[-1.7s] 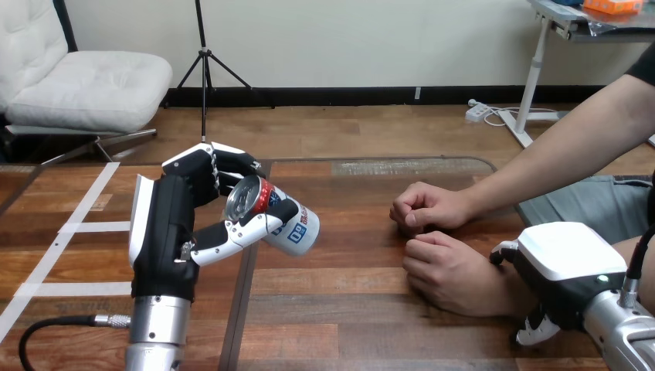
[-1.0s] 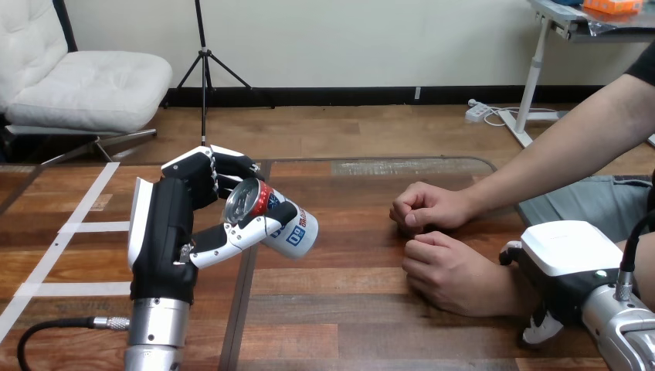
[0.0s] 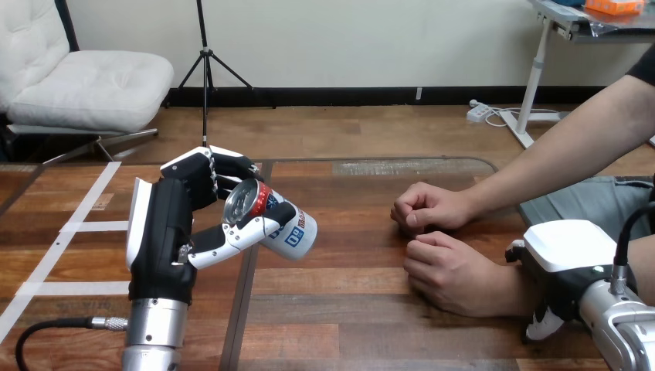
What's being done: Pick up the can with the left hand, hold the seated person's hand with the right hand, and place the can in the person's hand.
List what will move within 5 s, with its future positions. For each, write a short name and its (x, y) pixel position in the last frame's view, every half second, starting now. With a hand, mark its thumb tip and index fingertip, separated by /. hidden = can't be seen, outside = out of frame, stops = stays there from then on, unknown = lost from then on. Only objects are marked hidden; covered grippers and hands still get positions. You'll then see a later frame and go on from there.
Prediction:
white and red drink can: (270, 219) (268, 219) (266, 219) (267, 219) (267, 219) (267, 219) (267, 220) (270, 221) (274, 223) (280, 223) (290, 218)
left robot hand: (294, 209)/(262, 178) (291, 209)/(259, 179) (289, 209)/(257, 179) (291, 210)/(258, 179) (291, 210)/(258, 179) (291, 210)/(258, 179) (291, 211)/(259, 180) (294, 212)/(262, 181) (298, 214)/(266, 182) (303, 215)/(272, 182) (314, 211)/(283, 177)
right robot hand: (526, 337)/(510, 256) (527, 328)/(512, 253) (526, 319)/(514, 251) (522, 313)/(512, 248) (515, 310)/(510, 244) (514, 309)/(510, 243) (513, 312)/(510, 244) (512, 312)/(510, 243) (511, 311)/(510, 240) (509, 308)/(509, 237) (504, 300)/(503, 227)
human hand (nearer) on the left: (417, 237)/(411, 254) (415, 237)/(411, 254) (414, 236)/(411, 253) (410, 235)/(407, 251) (407, 236)/(404, 252) (407, 237)/(404, 253) (407, 238)/(404, 254) (404, 237)/(401, 254) (401, 235)/(395, 254) (396, 231)/(386, 254) (388, 217)/(362, 256)

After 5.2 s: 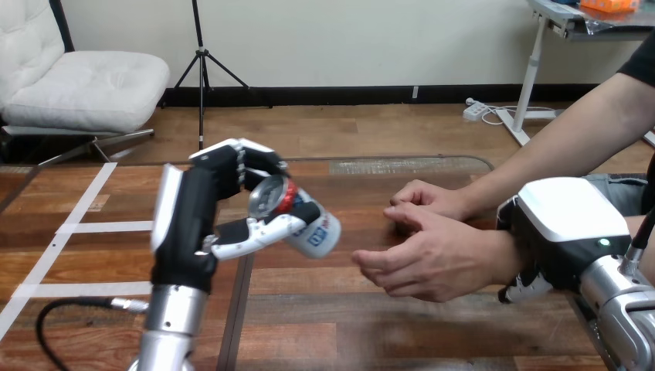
white and red drink can: (295, 216) (319, 212) (342, 208) (363, 204) (371, 201) (374, 201) (373, 200) (372, 199) (373, 199) (374, 200) (379, 209)
left robot hand: (318, 210)/(288, 174) (344, 206)/(314, 170) (369, 202)/(339, 165) (391, 197)/(362, 161) (400, 197)/(370, 160) (403, 198)/(372, 161) (403, 197)/(372, 160) (403, 197)/(372, 159) (404, 197)/(373, 159) (404, 200)/(374, 162) (409, 218)/(385, 174)
right robot hand: (501, 297)/(500, 223) (497, 290)/(495, 218) (493, 283)/(489, 212) (489, 278)/(485, 208) (489, 277)/(485, 206) (487, 275)/(483, 204) (485, 275)/(481, 204) (483, 277)/(480, 205) (484, 277)/(479, 205) (487, 279)/(476, 204) (489, 283)/(472, 197)
human hand (nearer) on the left: (385, 211)/(352, 256) (383, 202)/(347, 261) (382, 194)/(343, 266) (382, 185)/(338, 266) (387, 182)/(338, 254) (388, 182)/(341, 245) (387, 182)/(345, 231) (387, 182)/(348, 224) (387, 182)/(349, 224) (388, 182)/(350, 226) (390, 192)/(355, 234)

